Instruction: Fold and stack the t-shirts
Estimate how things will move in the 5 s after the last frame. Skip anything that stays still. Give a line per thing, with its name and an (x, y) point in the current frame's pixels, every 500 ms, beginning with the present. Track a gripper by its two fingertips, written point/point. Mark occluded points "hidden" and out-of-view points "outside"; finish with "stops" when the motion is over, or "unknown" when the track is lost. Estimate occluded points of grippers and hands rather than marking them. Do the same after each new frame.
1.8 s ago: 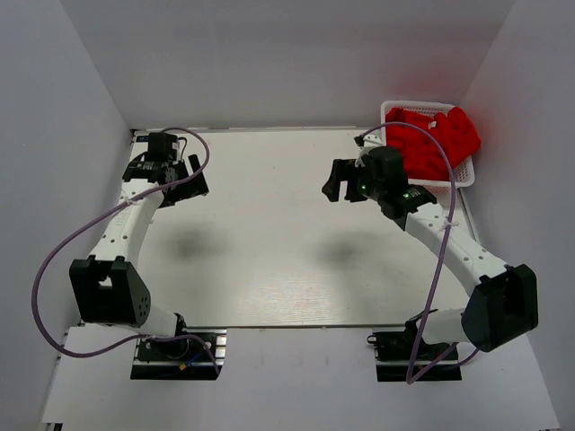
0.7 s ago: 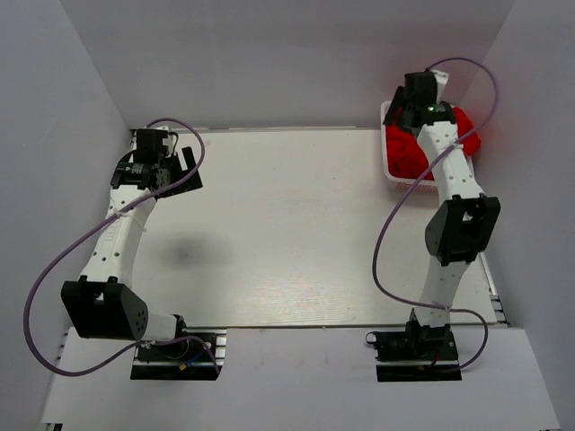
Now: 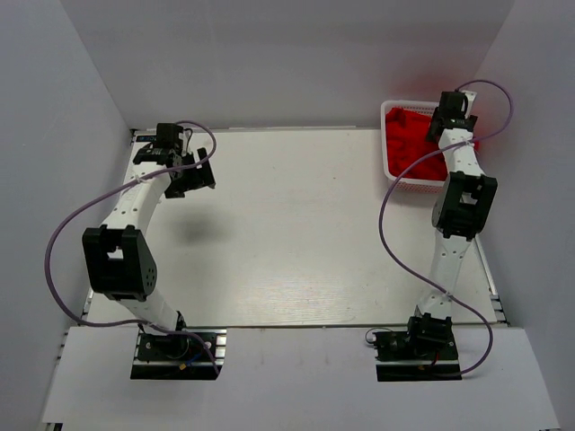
red t-shirt: (435, 140) (434, 136) (423, 90) (325, 173) (289, 214) (285, 224) stops
robot's left gripper: (185, 195)/(213, 186) (190, 192)/(217, 183) (189, 177)/(216, 168) (183, 177)/(211, 167) (186, 195)/(213, 185) (200, 198)/(227, 192) (252, 235)/(279, 239) (257, 265)/(276, 270) (262, 264)/(276, 267) (262, 267)/(275, 269) (273, 264)/(273, 264)
robot's right gripper: (440, 139)/(461, 145) (453, 123)/(453, 123) (457, 38)/(457, 38) (334, 108)/(335, 107) (314, 204)/(337, 202) (330, 191)/(357, 189) (338, 223)/(364, 220) (329, 238)/(354, 235) (327, 240)/(352, 237) (328, 242)/(353, 239) (331, 247)/(356, 243)

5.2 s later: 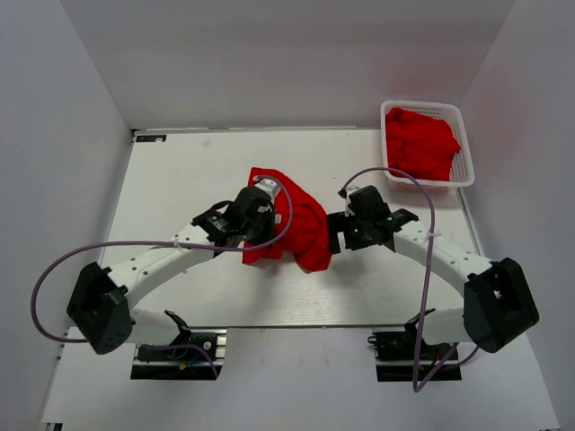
red t-shirt: (286, 221) (285, 221) (283, 221) (281, 218) (283, 199) (290, 154) (297, 104) (293, 136) (279, 208) (277, 220) (277, 220)
robot's left gripper: (274, 237)/(274, 237) (270, 228)/(270, 228) (268, 232)/(268, 232) (264, 236)/(264, 236) (251, 171)/(251, 171) (197, 90)/(197, 90) (163, 48)/(163, 48) (128, 55)/(128, 55) (198, 168)/(200, 168) (177, 148)/(204, 142) (180, 221)/(209, 212)
robot's right gripper: (328, 248)/(353, 243) (321, 258)/(345, 249) (314, 265)/(337, 252) (320, 255)/(320, 255) (352, 208)/(352, 208) (412, 110)/(412, 110) (440, 62)/(440, 62) (448, 95)/(448, 95) (354, 162)/(361, 161) (328, 138)/(353, 133) (342, 188)/(368, 186)

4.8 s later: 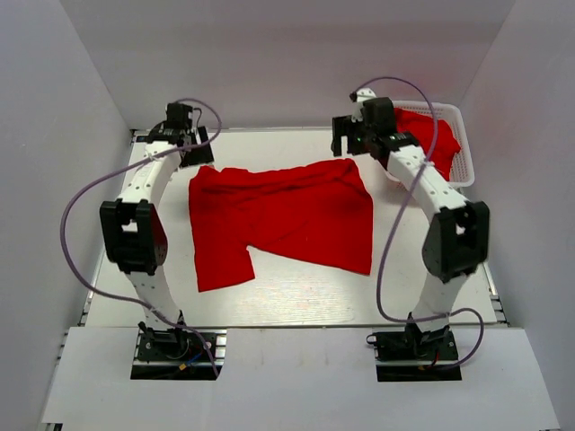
red t-shirt: (277, 220) (277, 220) (277, 220) (277, 220) (277, 220) (277, 220) (277, 220) (279, 213) (274, 194) (271, 174) (261, 185)
robot's left gripper: (177, 168)/(205, 162) (182, 274)/(211, 262) (194, 294)/(219, 277) (205, 276)/(212, 271) (206, 273)/(206, 273) (206, 272)/(206, 272) (208, 272)/(208, 272) (208, 257)/(208, 257) (182, 153)/(182, 153) (105, 63)/(105, 63) outside
robot's right gripper: (333, 147)/(359, 143) (352, 218)/(379, 217) (353, 220)/(380, 220) (353, 220)/(381, 221) (355, 229)/(382, 230) (347, 264)/(375, 265) (345, 262)/(370, 267) (360, 262)/(360, 262) (366, 180)/(366, 180) (420, 113)/(420, 113) (491, 114)/(491, 114)

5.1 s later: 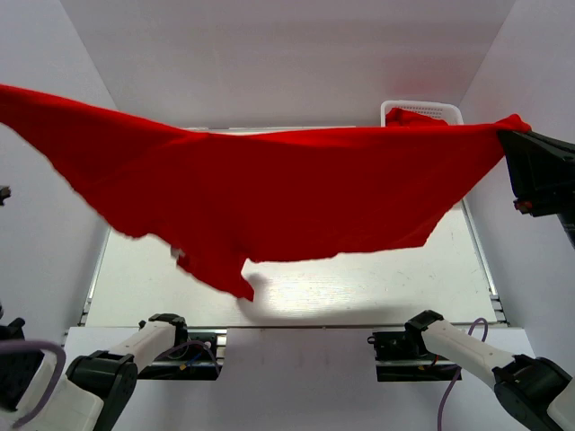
red t-shirt: (256, 189) (252, 219) (272, 219) (286, 207) (288, 204) (289, 210) (293, 218) (293, 219) (293, 220) (292, 219) (289, 215)
robot's left gripper: outside (34, 14)/(34, 14) (207, 125)/(207, 125) (209, 108)/(209, 108) (218, 151)/(218, 151) (215, 153)/(215, 153) (221, 196)/(221, 196) (228, 217)/(230, 216) (216, 214)/(240, 209) (226, 189)/(248, 182) (217, 185)/(240, 177)
robot's right gripper: (504, 120)/(504, 120) (440, 117)/(440, 117) (361, 166)/(361, 166) (355, 129)/(355, 129) (361, 126)/(361, 126) (369, 136)/(369, 136) (374, 146)/(374, 146) (373, 162)/(380, 161) (362, 164)/(387, 159) (344, 162)/(367, 156) (338, 173)/(360, 170)

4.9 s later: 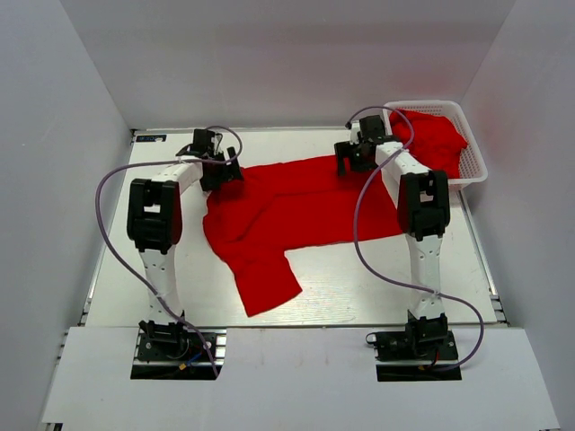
red t-shirt: (290, 217) (279, 204) (274, 198) stops
robot's left gripper: (218, 188)/(241, 180) (210, 162)/(232, 156) (205, 156)/(228, 151) (200, 217)/(227, 211) (203, 279)/(230, 273) (212, 280)/(236, 275) (226, 268)/(226, 268) (224, 266)/(224, 266) (224, 268)/(224, 268) (223, 268)/(223, 268) (224, 257)/(224, 257)
robot's right gripper: (338, 174)/(360, 171) (333, 171)/(354, 169) (335, 161)/(357, 158) (345, 195)/(371, 193) (357, 218)/(385, 218) (358, 219)/(386, 220) (360, 221)/(388, 223) (360, 238)/(387, 240) (357, 228)/(383, 232) (363, 230)/(380, 235) (374, 230)/(374, 230)

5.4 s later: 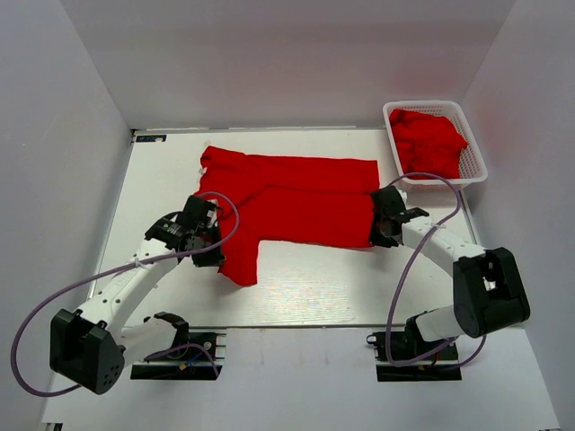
red t-shirt: (280, 206) (284, 198) (286, 189) (287, 183) (287, 181) (287, 181) (287, 181) (287, 182) (286, 182) (279, 195) (268, 214)
robot's left gripper: (223, 263)/(223, 263) (239, 200)/(239, 200) (227, 165)/(227, 165) (216, 144)/(216, 144) (221, 147)/(221, 147) (201, 146)/(227, 146) (206, 166)/(232, 165) (215, 193)/(239, 189) (211, 190)/(235, 184) (230, 156)/(250, 148) (258, 144)/(275, 137)
robot's right gripper: (376, 242)/(376, 242) (370, 211)/(370, 211) (375, 186)/(375, 186) (377, 181)/(377, 181) (374, 177)/(377, 177) (356, 174)/(381, 174) (339, 178)/(364, 176) (336, 197)/(359, 198) (344, 196)/(368, 201) (303, 242)/(325, 236) (229, 301)/(239, 282)

